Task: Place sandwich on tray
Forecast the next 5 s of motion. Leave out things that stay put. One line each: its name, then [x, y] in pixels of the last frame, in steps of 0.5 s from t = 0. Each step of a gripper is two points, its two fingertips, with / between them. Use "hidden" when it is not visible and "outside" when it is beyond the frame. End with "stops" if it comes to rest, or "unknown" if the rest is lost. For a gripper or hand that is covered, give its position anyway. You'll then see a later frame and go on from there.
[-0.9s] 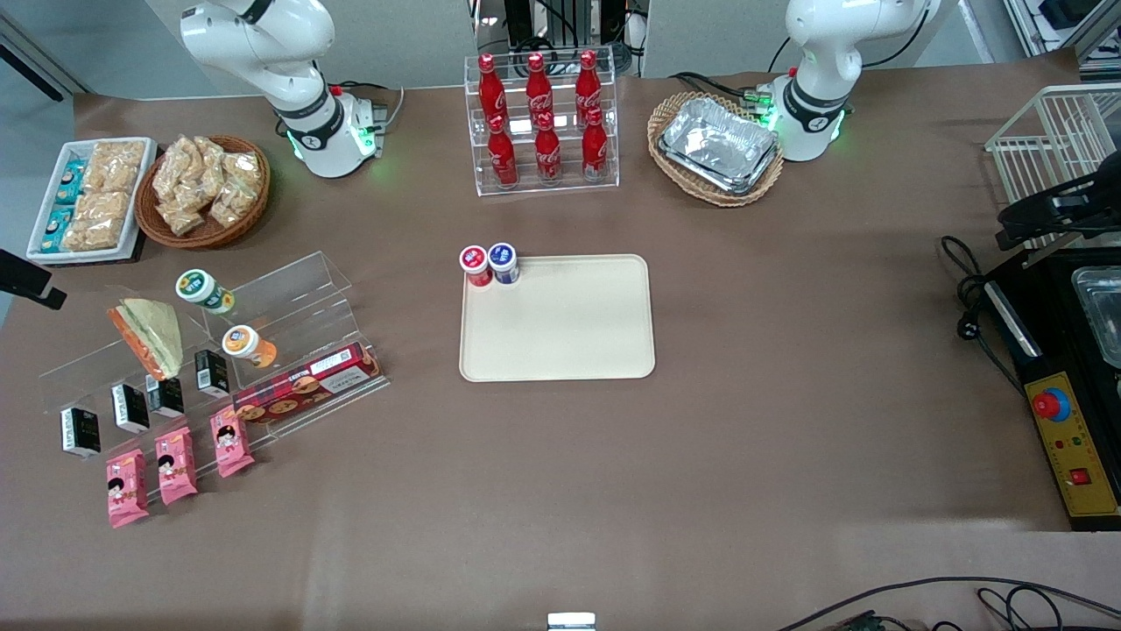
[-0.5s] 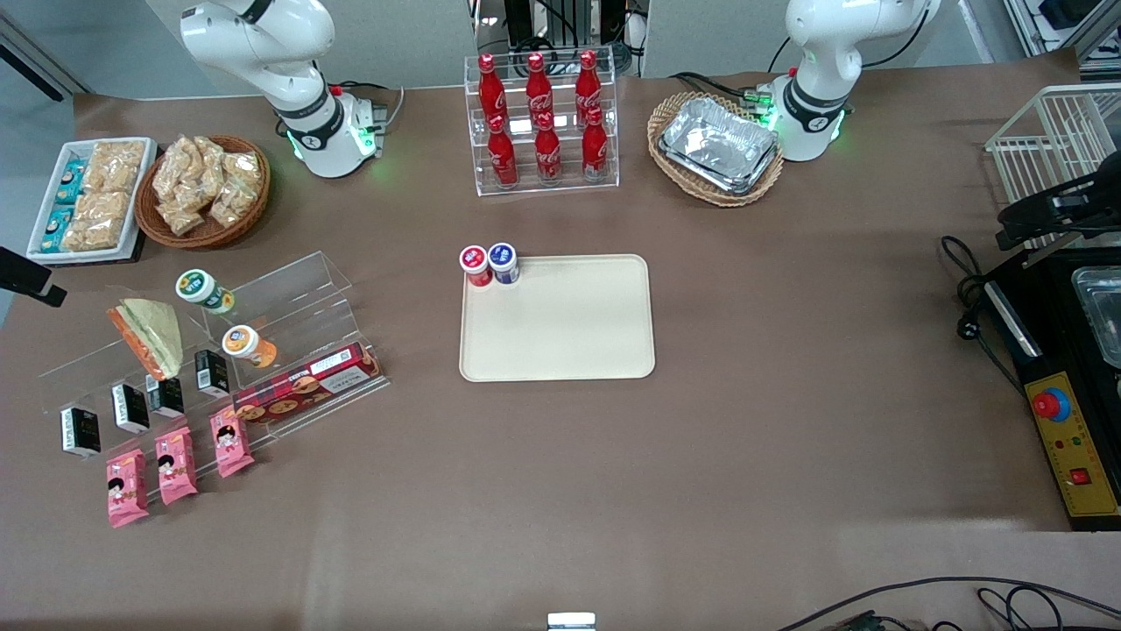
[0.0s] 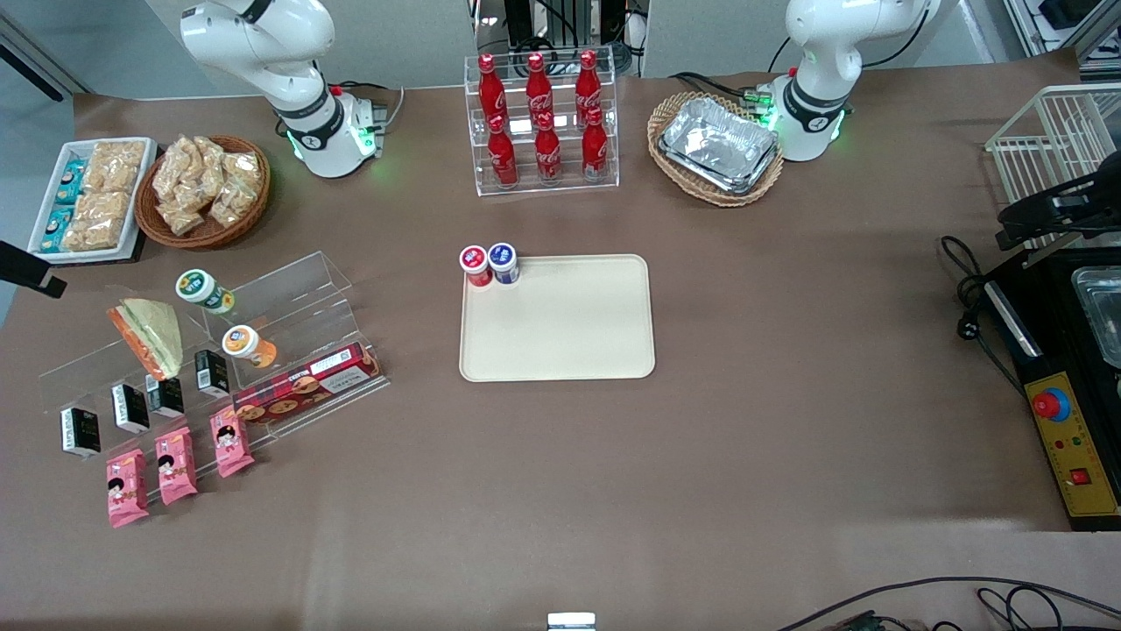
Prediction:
wrapped triangular sandwich: [149, 335] [149, 335] [149, 335] [149, 335] [149, 335] [149, 335] [149, 335] [149, 335] [137, 340] [99, 343] [198, 353]
black gripper: [65, 282]/[60, 298] [74, 278]/[68, 294] [101, 290]/[95, 304] [123, 294]/[118, 307] [146, 301]/[139, 312] [158, 304]/[149, 314] [166, 308]/[156, 317] [166, 313]/[154, 322] [145, 316]/[134, 327] [103, 317]/[93, 329] [191, 328]/[182, 343]

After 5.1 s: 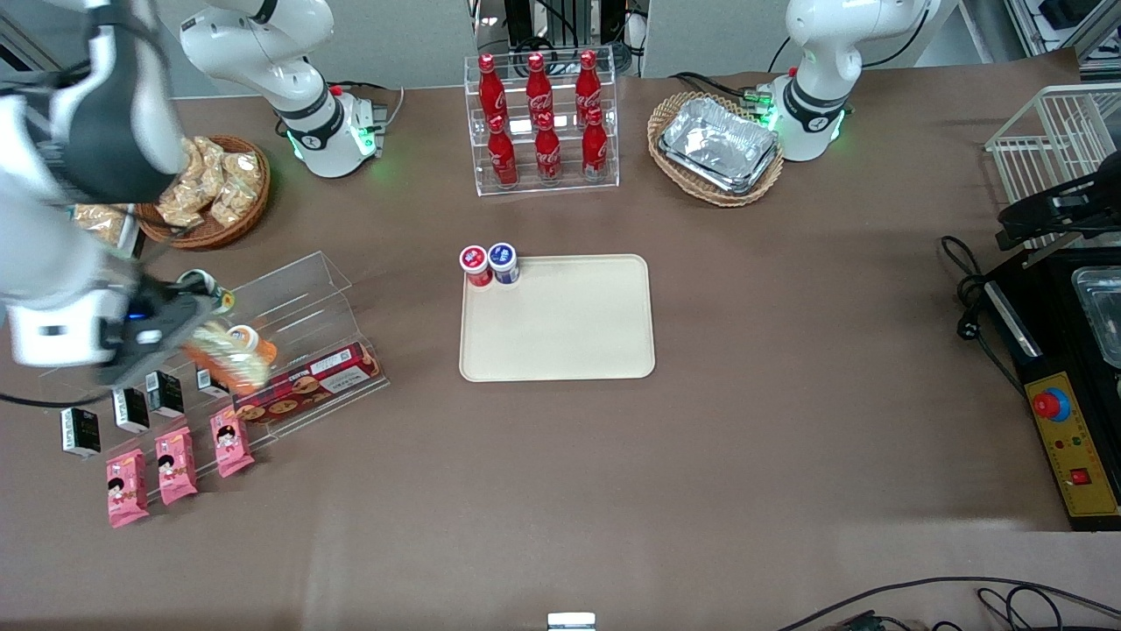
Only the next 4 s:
wrapped triangular sandwich: [228, 356] [392, 348] [512, 330] [534, 330] [546, 335] stops
black gripper: [217, 331]/[208, 347] [388, 336]/[380, 356] [520, 321]/[516, 340] [541, 321]/[536, 341] [549, 326]/[546, 345] [552, 325]/[548, 349] [528, 325]/[522, 356] [427, 328]/[416, 361] [288, 311]/[277, 333]

